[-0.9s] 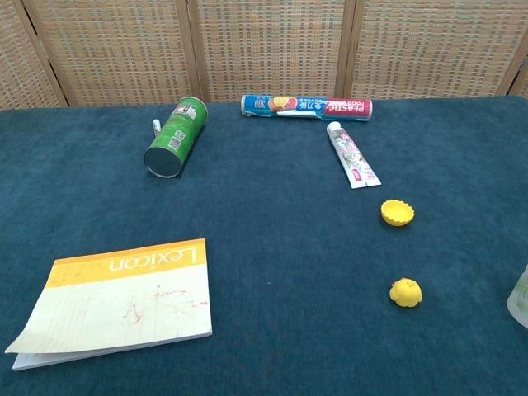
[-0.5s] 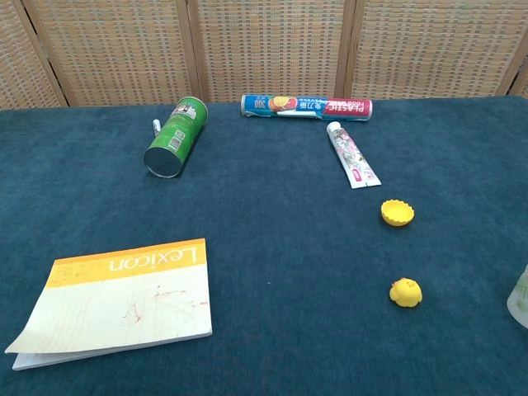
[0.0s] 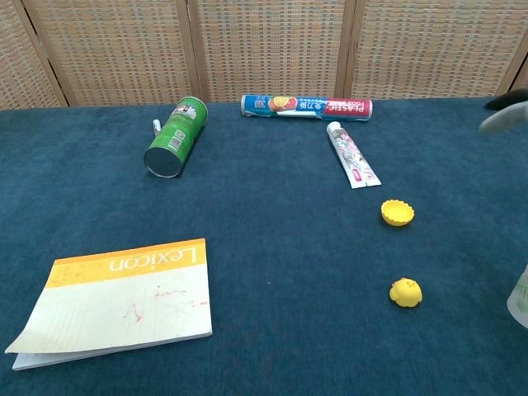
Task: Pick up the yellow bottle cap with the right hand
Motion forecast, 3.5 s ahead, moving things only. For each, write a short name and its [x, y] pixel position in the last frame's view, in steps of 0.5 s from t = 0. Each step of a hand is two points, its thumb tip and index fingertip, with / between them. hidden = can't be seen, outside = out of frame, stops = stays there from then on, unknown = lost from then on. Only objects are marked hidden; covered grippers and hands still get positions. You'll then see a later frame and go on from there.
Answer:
yellow toy duck: [406, 293] [406, 293] [406, 293] [404, 295] [401, 227] [406, 200] [403, 201] [399, 205]
five-fingered robot hand: [526, 194]/[481, 130] [441, 267]/[387, 223] [431, 297]/[390, 265] [420, 303]/[392, 282] [414, 235]/[392, 216] [416, 206]/[398, 190] [413, 206]/[399, 192] [412, 211]/[381, 175]

